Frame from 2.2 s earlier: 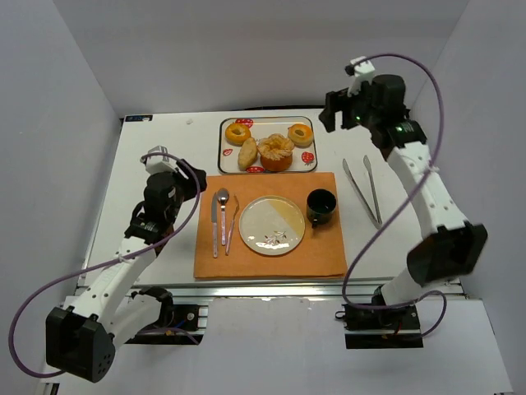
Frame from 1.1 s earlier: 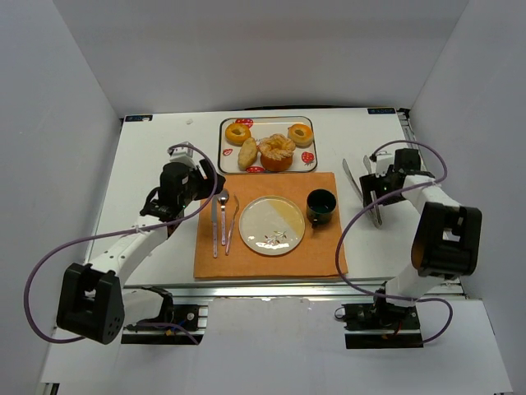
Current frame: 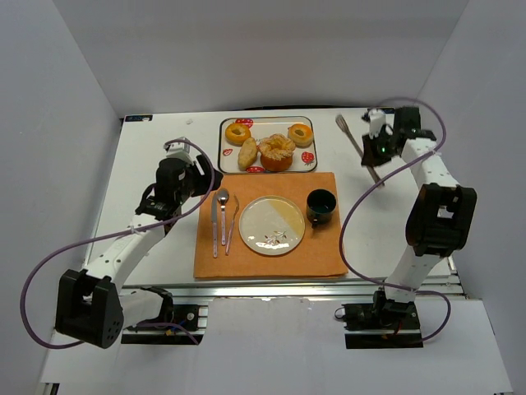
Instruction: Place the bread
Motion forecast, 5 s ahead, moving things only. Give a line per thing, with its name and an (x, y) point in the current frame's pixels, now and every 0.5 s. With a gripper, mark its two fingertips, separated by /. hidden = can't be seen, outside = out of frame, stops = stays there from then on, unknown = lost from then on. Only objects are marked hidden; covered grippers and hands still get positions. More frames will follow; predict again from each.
metal tongs: (360, 151) (338, 131) (329, 134) (326, 137) (324, 137) (322, 139) (321, 142) (318, 140) (308, 145) (287, 224) (289, 227)
golden bagel: (300, 135) (300, 135) (300, 135) (300, 135) (300, 135) (300, 135) (300, 135) (295, 129) (281, 132) (257, 225) (260, 231)
robot's right gripper: (362, 164)/(364, 164) (325, 153)/(329, 149) (336, 138)/(341, 132) (330, 145)/(335, 138) (328, 146)/(333, 137) (327, 146)/(332, 137) (326, 150)/(331, 141) (326, 148)/(330, 143) (328, 143)/(330, 138) (308, 225)/(307, 219) (309, 230)/(307, 220)

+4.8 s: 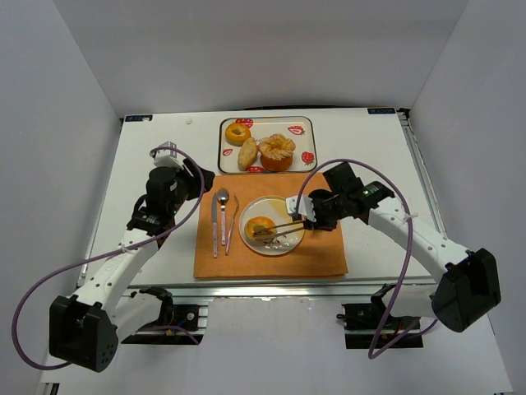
metal tongs: (289, 227) (288, 228) (275, 191) (271, 177) (270, 170) (268, 169) (269, 174) (265, 172) (264, 172) (276, 178) (305, 191)
oblong bread roll: (247, 154) (247, 154) (247, 154) (247, 154) (247, 154) (247, 154) (247, 154) (247, 153) (245, 154) (246, 160) (257, 182)
robot's left gripper: (200, 177)/(212, 173) (199, 178)/(212, 173) (204, 176)/(206, 175) (201, 176)/(204, 175) (200, 179)/(203, 177) (200, 180)/(203, 179) (200, 182)/(203, 180) (199, 182)/(202, 181) (199, 181)/(202, 179) (198, 176)/(201, 175) (199, 176)/(202, 175)
robot's right gripper: (308, 228)/(306, 220) (310, 230)/(308, 218) (287, 186)/(288, 182) (273, 182)/(278, 182) (268, 179)/(276, 182) (269, 173)/(277, 178) (268, 178)/(276, 185) (265, 177)/(273, 184) (263, 175)/(266, 180) (280, 180)/(283, 181) (321, 205)/(324, 200)

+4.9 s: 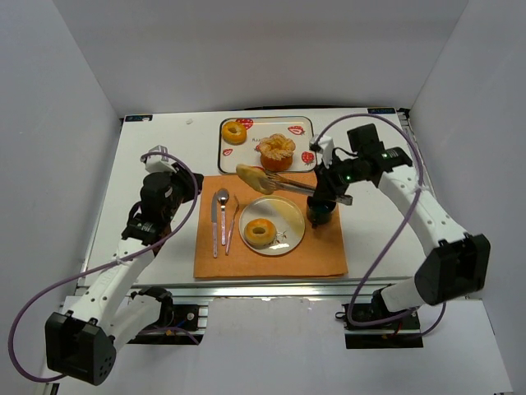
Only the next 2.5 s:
metal tongs: (304, 189) (315, 206) (319, 211) (328, 191) (379, 190) (374, 195)
oblong bread roll: (256, 179) (270, 202) (278, 211) stops
robot's left gripper: (198, 176)/(201, 175) (203, 178)/(206, 177) (203, 176)/(206, 175) (208, 176)/(208, 176) (236, 199)/(250, 201) (241, 217)/(255, 224)
robot's right gripper: (314, 196)/(317, 192) (331, 219)/(334, 215) (328, 221)/(334, 210) (336, 189)/(336, 189) (380, 202)/(382, 202) (368, 211)/(391, 210)

